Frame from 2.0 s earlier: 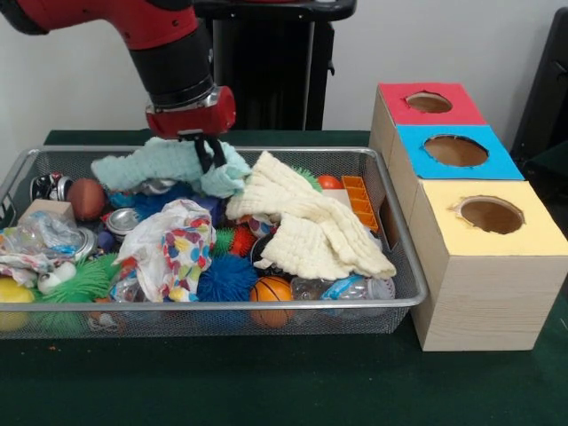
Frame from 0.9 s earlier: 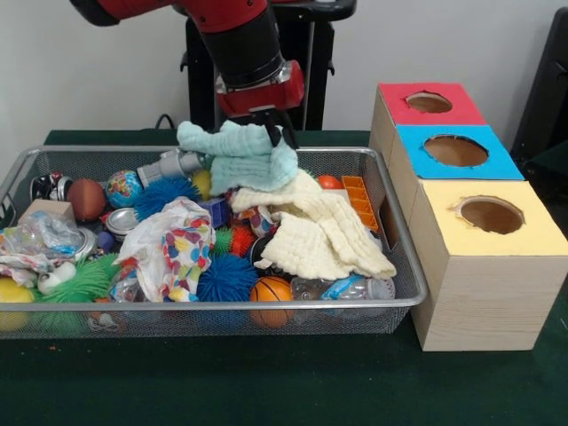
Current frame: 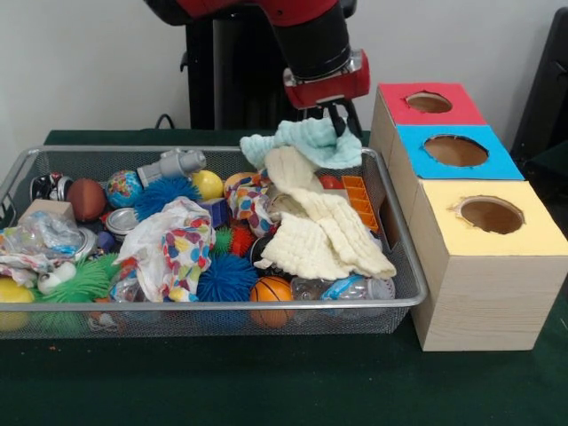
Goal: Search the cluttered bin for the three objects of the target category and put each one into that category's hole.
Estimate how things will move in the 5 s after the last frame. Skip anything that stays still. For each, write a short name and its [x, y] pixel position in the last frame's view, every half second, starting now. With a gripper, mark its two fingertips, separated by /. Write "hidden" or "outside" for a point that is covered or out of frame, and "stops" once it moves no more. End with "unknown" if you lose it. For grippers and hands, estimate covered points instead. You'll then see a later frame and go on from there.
mint green cloth: [305, 146] [337, 158] [335, 171] stops
blue spiky ball: [167, 202] [167, 202] [167, 202] [167, 202] [167, 202] [167, 202] [167, 202] [167, 202] [164, 207] [159, 211] [153, 214]
gray plastic toy: [172, 166] [172, 166] [172, 166] [172, 166] [172, 166] [172, 166] [172, 166] [172, 166] [173, 169] [172, 173] [171, 178]
gripper: [349, 139]/[349, 139] [369, 154]/[369, 154] [371, 153]/[341, 159] [346, 148]/[315, 150] [307, 152]/[273, 152] [236, 156]/[201, 154] [167, 168]/[134, 165] [155, 182]/[124, 181] [160, 199]/[131, 199] [157, 214]/[127, 214] [151, 224]/[121, 224]

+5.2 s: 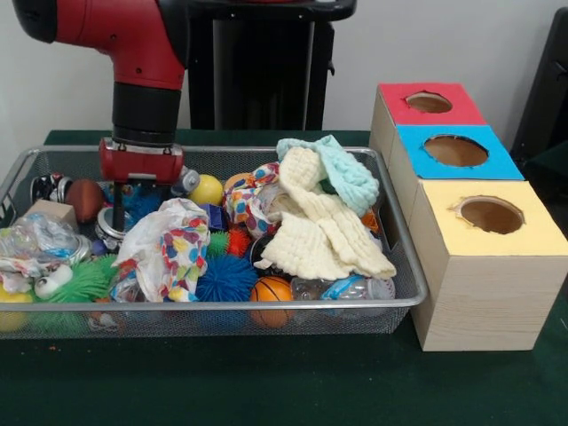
gripper: [151, 230]/[120, 229] [146, 238]/[117, 238] [145, 241]/[114, 241] [144, 241]/[113, 242] [140, 239]/[109, 239] [105, 202]/[73, 200] [78, 178]/[44, 174] [93, 186]/[60, 184] [124, 195]/[93, 195] [161, 206]/[131, 208] [154, 213]/[125, 213]

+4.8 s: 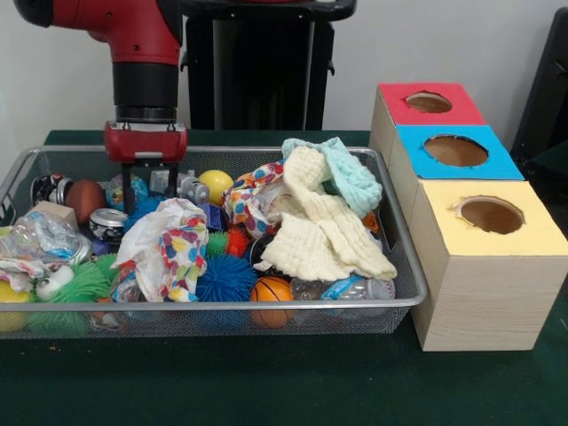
crushed black soda can: [108, 226] [106, 225] [99, 223] [91, 224] [83, 221] [79, 219] [76, 216] [69, 210] [53, 202] [61, 209] [90, 214]
blue spiky ball: [150, 222] [145, 222] [140, 221] stops
gripper: [162, 211]/[132, 212] [146, 213]/[117, 213] [133, 216]/[104, 213] [109, 217]/[79, 212] [97, 218]/[87, 216] [95, 215]/[95, 215] [92, 212]/[92, 212] [86, 211]/[86, 211] [72, 204]/[72, 204] [58, 196]/[58, 196] [51, 191]/[51, 191]

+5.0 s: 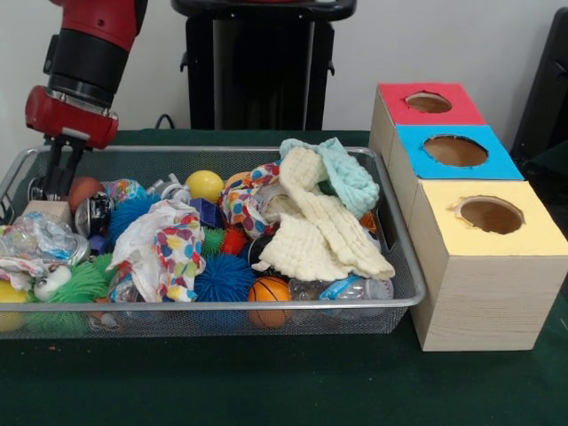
gripper: [51, 191]/[51, 191] [43, 180]/[43, 180] [43, 183]/[19, 178] [49, 192]/[16, 184] [64, 199]/[30, 190] [70, 196]/[35, 187] [72, 194]/[37, 185] [82, 202]/[47, 194] [91, 227]/[56, 221] [107, 258]/[71, 255] [114, 288]/[76, 286]

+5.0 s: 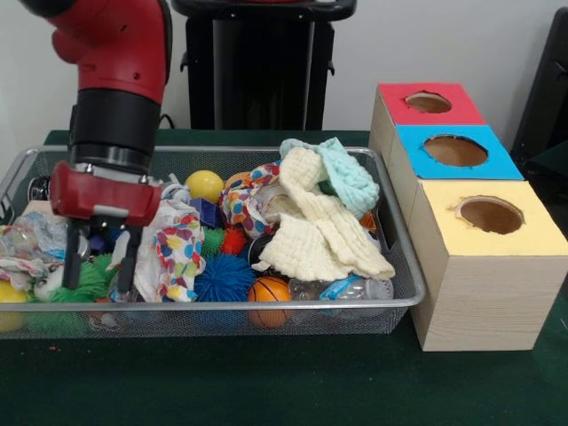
white polka-dot plastic bag: [159, 250] [158, 252] [157, 253] [157, 253] [157, 253] [158, 253] [158, 253] [173, 246] [181, 243] stops
orange striped plush toy: [110, 311] [109, 311] [108, 311] [108, 311] [108, 311] [108, 311] [108, 311] [119, 303] [124, 300] stops
crushed clear plastic bottle: [133, 290] [132, 292] [131, 293] [131, 293] [131, 293] [131, 293] [131, 293] [154, 292] [164, 291] [167, 290] [170, 290]
gripper: [114, 288]/[76, 286] [77, 303]/[36, 298] [78, 303]/[39, 297] [78, 303]/[40, 295] [78, 304]/[39, 295] [81, 302]/[43, 293] [84, 300]/[46, 293] [121, 294]/[86, 289] [131, 290]/[96, 286] stops

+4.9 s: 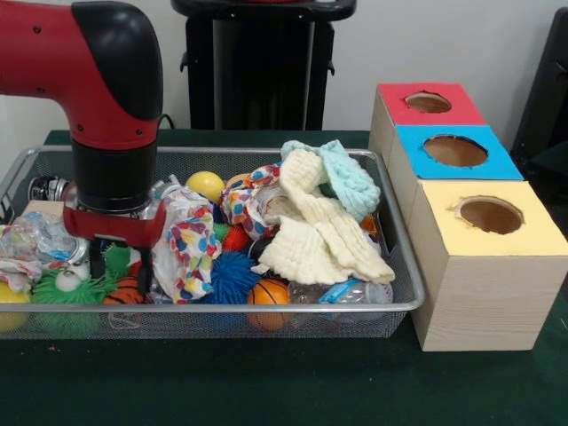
white polka-dot plastic bag: [183, 243] [188, 239] [187, 241] [192, 241] [192, 242] [195, 240] [209, 225] [221, 210] [231, 201] [250, 186] [270, 174]
orange striped plush toy: [127, 299] [132, 297] [131, 300] [133, 303] [135, 305] [140, 301] [148, 283] [155, 258] [167, 239] [197, 213] [224, 191]
green spiky ball with eyes: [72, 299] [72, 298] [72, 298] [74, 298] [79, 298] [86, 297] [95, 290] [112, 282] [144, 278] [166, 268] [185, 254]
crushed clear plastic bottle: [168, 290] [177, 289] [176, 288] [180, 289] [179, 289] [179, 287] [187, 272] [195, 257] [210, 250] [229, 244] [245, 240]
gripper: [134, 291]/[100, 286] [142, 285]/[109, 281] [141, 293]/[108, 290] [149, 309]/[116, 307] [151, 322]/[118, 320] [136, 320]/[135, 320] [150, 300]/[149, 300] [157, 263]/[156, 263] [174, 251]/[173, 251] [199, 227]/[198, 227] [229, 202]/[228, 202]

